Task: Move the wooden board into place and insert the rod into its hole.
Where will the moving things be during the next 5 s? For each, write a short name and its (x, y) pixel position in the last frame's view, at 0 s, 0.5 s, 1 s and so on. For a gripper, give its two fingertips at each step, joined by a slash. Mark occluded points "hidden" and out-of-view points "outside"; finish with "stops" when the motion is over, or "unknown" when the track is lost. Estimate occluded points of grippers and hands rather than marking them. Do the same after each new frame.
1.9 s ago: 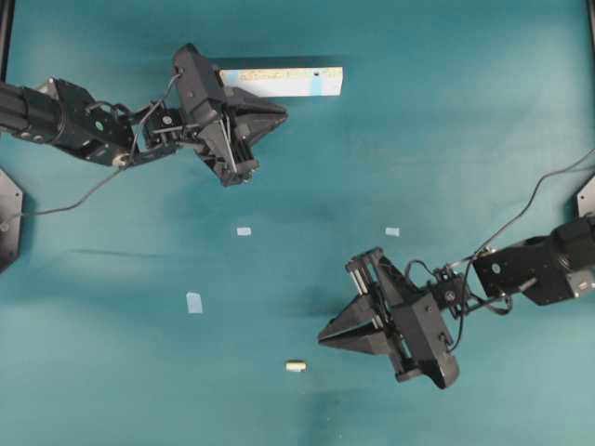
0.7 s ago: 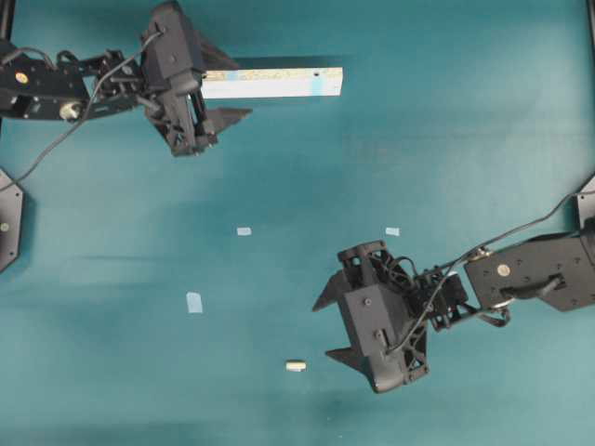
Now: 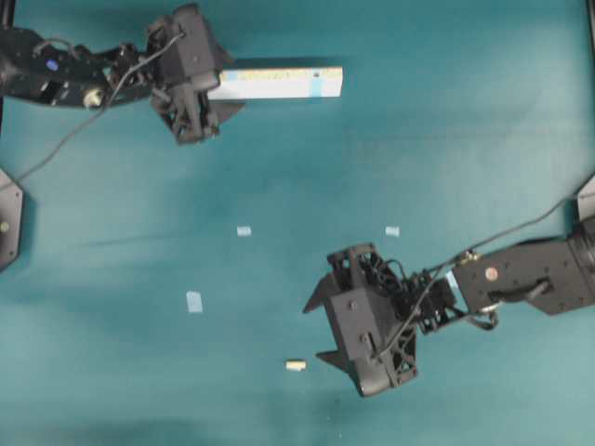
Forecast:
white wooden board: (258, 83) (258, 83) (258, 81) (268, 75) (297, 120) (321, 189) (328, 212) (323, 215) (319, 215) (321, 218) (324, 221)
robot's left gripper: (227, 54)/(242, 110) (237, 56)/(252, 110) (239, 73)/(247, 99) (244, 73)/(249, 89) (276, 118)/(280, 135) (303, 190)/(305, 208) (305, 207)/(307, 225) (301, 209)/(302, 226) (299, 209)/(301, 227) (295, 210)/(296, 227) (303, 218)/(305, 235)

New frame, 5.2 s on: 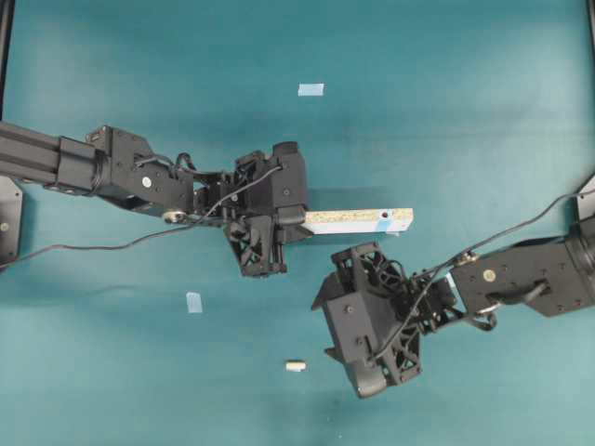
robot's left gripper: (304, 217)/(305, 234) (300, 218)/(302, 235) (296, 204)/(301, 250) (276, 202)/(280, 249) (249, 200)/(253, 247) stops
robot's right gripper: (329, 359)/(316, 306) (328, 355)/(314, 303) (328, 354)/(314, 302) (315, 353)/(309, 300) (281, 379)/(284, 326) (279, 386)/(285, 335) (276, 388)/(284, 337) (278, 381)/(286, 340) (276, 379)/(283, 345) (281, 365)/(283, 358) (276, 362)/(278, 355)

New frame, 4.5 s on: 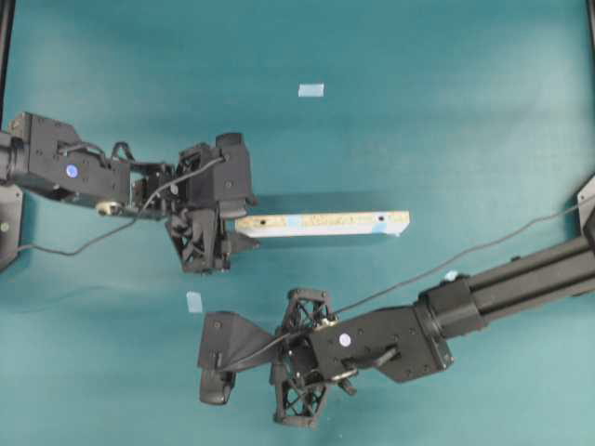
short wooden rod: hidden hidden hidden hidden (326, 216) (339, 213) (372, 204) (392, 196) (379, 204) (376, 208) (376, 210)
robot's left gripper: (251, 198)/(255, 245) (251, 198)/(255, 246) (251, 198)/(255, 245) (251, 198)/(255, 245) (258, 199)/(261, 246) (274, 206)/(278, 243) (276, 217)/(277, 233) stops
robot's right gripper: (281, 365)/(283, 358) (276, 362)/(278, 355) (266, 313)/(268, 306) (303, 249)/(305, 242) (325, 216)/(325, 210) (340, 219)/(340, 212) (374, 210)/(374, 203) (396, 201)/(395, 195) (380, 210)/(379, 204) stops

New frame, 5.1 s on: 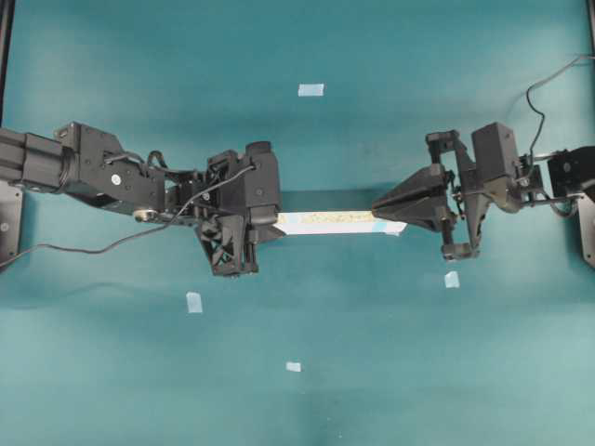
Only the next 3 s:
robot's left gripper: (276, 216)/(277, 233) (275, 215)/(277, 232) (276, 212)/(278, 229) (277, 212)/(278, 229) (276, 212)/(278, 228) (276, 212)/(277, 229) (268, 193)/(273, 242)
robot's right gripper: (381, 214)/(380, 208) (389, 217)/(388, 211) (393, 222)/(392, 216) (393, 219)/(393, 213) (393, 228)/(393, 181) (405, 210)/(407, 160) (405, 210)/(407, 159)

